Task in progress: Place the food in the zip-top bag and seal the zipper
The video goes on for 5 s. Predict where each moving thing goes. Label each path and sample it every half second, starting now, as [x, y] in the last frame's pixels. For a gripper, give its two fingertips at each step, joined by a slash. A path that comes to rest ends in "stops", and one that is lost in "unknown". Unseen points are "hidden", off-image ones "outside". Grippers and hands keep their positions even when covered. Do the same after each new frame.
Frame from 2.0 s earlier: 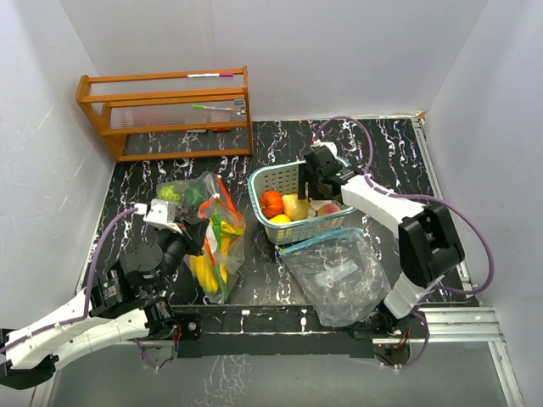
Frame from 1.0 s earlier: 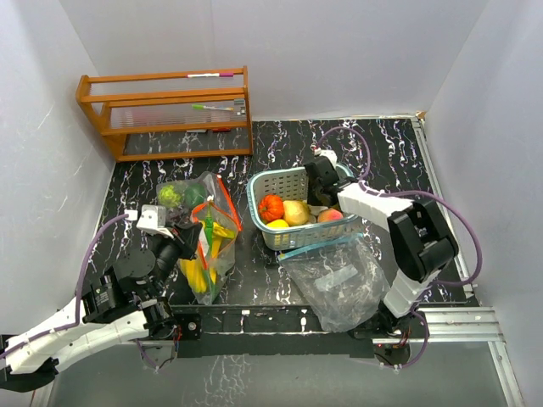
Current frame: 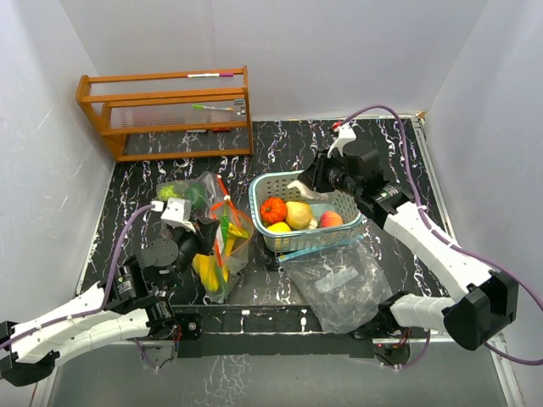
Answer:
white mushroom: [307, 190] [279, 209] [286, 203] [284, 203] [283, 201] [280, 194] [277, 186] [270, 185] [246, 215] [230, 227] hidden
robot's left gripper: [217, 219]/[218, 219] [227, 218]/[228, 218] [228, 219]/[228, 219] [225, 218]/[225, 219] [223, 219]/[223, 219] [222, 219]/[222, 220] [221, 220]/[222, 220] [225, 220]/[226, 220] [225, 219]/[226, 220] [224, 223]/[225, 223] [228, 225]/[228, 225]
robot's right gripper: [299, 176]/[303, 176] [276, 183]/[278, 182] [284, 198]/[308, 194] [285, 209]/[304, 200] [283, 205]/[294, 199] [284, 211]/[295, 205] [291, 196]/[295, 194] [270, 201]/[273, 196] [252, 229]/[255, 225] [234, 234]/[237, 230] [228, 250]/[232, 247]

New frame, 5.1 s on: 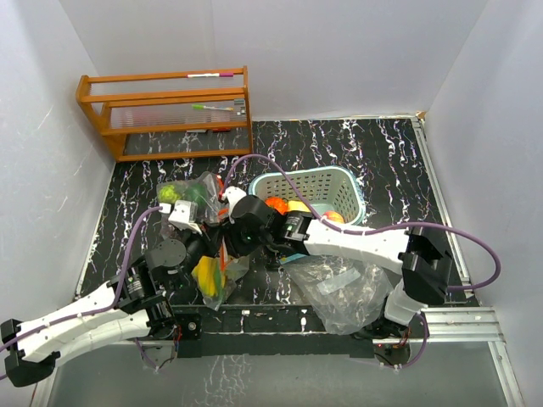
white mushroom: hidden hidden [227, 253] [227, 253] [227, 253] [248, 247] [248, 246] [248, 247] stops
red-zipper bag with bananas: [220, 258] [219, 254] [218, 250] [218, 248] [218, 248] [242, 244] stops
robot's left gripper: [226, 224]/[227, 224] [224, 225]/[225, 225] [212, 217]/[213, 218] [209, 215]/[210, 216] [209, 217]/[210, 217] [227, 231]/[231, 232] [201, 219]/[229, 229] [184, 193]/[218, 193] [199, 176]/[229, 171] [190, 176]/[218, 172] [201, 182]/[221, 187]
robot's right gripper: [224, 251]/[228, 247] [223, 246]/[244, 232] [237, 214]/[257, 207] [233, 222]/[250, 216] [239, 221]/[241, 220] [242, 212]/[244, 211] [240, 213]/[241, 212] [244, 218]/[245, 217] [249, 223]/[250, 222] [252, 221]/[253, 219] [255, 220]/[256, 218]

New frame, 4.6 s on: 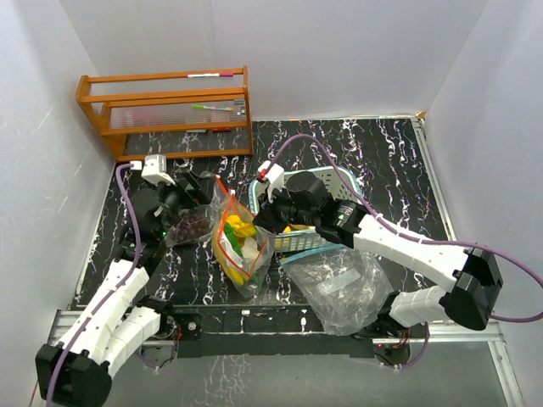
robot's left gripper: [187, 179]/[213, 176] [208, 183]/[224, 190] [222, 190]/[229, 202] [228, 193]/[232, 205] [234, 201]/[237, 213] [233, 203]/[237, 217] [231, 203]/[237, 212] [231, 199]/[237, 208] stops
robot's right gripper: [253, 220]/[254, 219] [256, 219]/[257, 218] [258, 221]/[259, 220] [256, 224]/[257, 222] [244, 209]/[245, 208] [254, 197]/[256, 194] [259, 190]/[273, 175] [264, 264]/[273, 246] [266, 258]/[276, 243] [265, 252]/[269, 247] [266, 253]/[269, 249]

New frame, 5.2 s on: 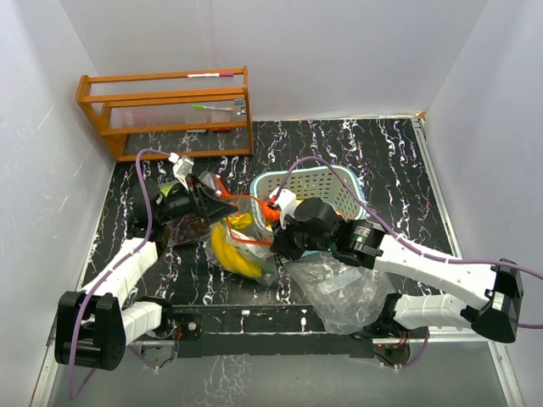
white mushroom: [252, 248] [264, 253] [277, 258] [280, 259] [282, 260] [283, 260] [284, 259] [281, 258] [277, 258] [275, 255] [274, 254]
red-zipper bag with bananas: [243, 242] [252, 245] [262, 249] [268, 250] [274, 252] [274, 251] [273, 250] [271, 249] stops
robot's left gripper: [231, 199]/[237, 207] [230, 195]/[237, 208] [225, 191]/[235, 204] [215, 198]/[229, 213] [220, 220]/[230, 238] [224, 231]/[232, 244] [227, 236]/[232, 245] [231, 239]/[231, 239] [231, 230]/[231, 231] [233, 225]/[234, 226] [234, 223]/[234, 224]
robot's right gripper: [270, 247]/[272, 246] [286, 222]/[288, 220] [303, 228]/[305, 226] [318, 229]/[320, 228] [317, 227]/[319, 226] [313, 220]/[315, 219] [314, 216]/[316, 215] [314, 216]/[316, 215] [310, 220]/[326, 212] [270, 216]/[281, 199] [244, 220]/[249, 202]

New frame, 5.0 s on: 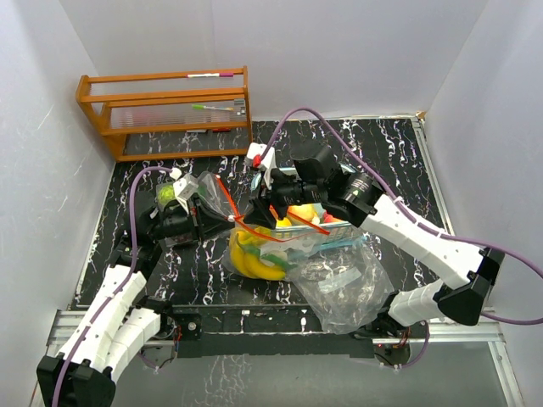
white mushroom: [274, 254] [274, 254] [274, 254] [273, 254] [273, 254] [273, 254] [273, 253] [271, 251] [264, 249] [260, 244] [251, 239]
red-zipper bag with bananas: [271, 246] [271, 246] [271, 246] [271, 246] [271, 246] [271, 246] [270, 245] [268, 243] [262, 239] [256, 234] [248, 228]
robot's left gripper: [234, 223]/[234, 223] [234, 222]/[235, 222] [234, 220]/[234, 220] [234, 220]/[235, 220] [234, 220]/[234, 221] [234, 217]/[234, 218] [234, 217]/[234, 218] [231, 208]/[231, 209] [223, 197]/[223, 197] [216, 191]/[217, 191] [215, 188]/[215, 188]
robot's right gripper: [243, 219]/[249, 201] [232, 218]/[236, 202] [227, 222]/[230, 206] [227, 220]/[229, 211] [227, 219]/[228, 214] [235, 217]/[236, 214] [248, 221]/[249, 218] [265, 218]/[267, 215] [285, 226]/[286, 224] [298, 238]/[300, 235] [302, 242]/[303, 240]

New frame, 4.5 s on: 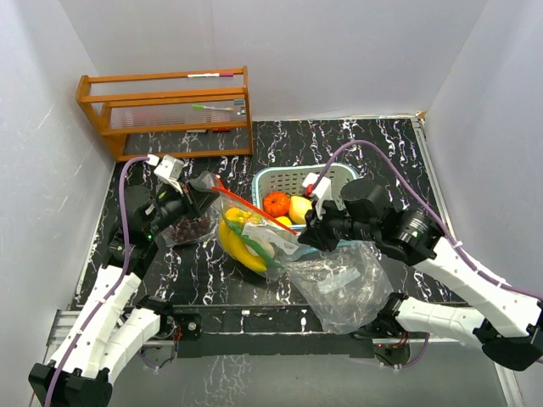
white mushroom: [260, 244] [250, 239] [241, 233] [212, 193] [215, 164] [229, 157] [240, 172] stops
red-zipper bag with bananas: [255, 234] [247, 228] [239, 222] [213, 185] [215, 152] [224, 152] [235, 170] stops
robot's left gripper: [216, 191]/[217, 191] [214, 188]/[215, 188] [209, 182]/[210, 182] [190, 138]/[191, 139] [189, 104]/[189, 105] [178, 147]/[207, 143] [153, 139]/[188, 139] [177, 164]/[206, 164] [179, 166]/[207, 166] stops
robot's right gripper: [299, 238]/[300, 235] [302, 242]/[303, 240] [296, 245]/[316, 220] [301, 227]/[326, 203] [303, 217]/[332, 195] [304, 214]/[334, 194] [311, 228]/[343, 219] [319, 263]/[346, 263] [309, 279]/[333, 279] [303, 294]/[330, 292] [316, 290]/[318, 290]

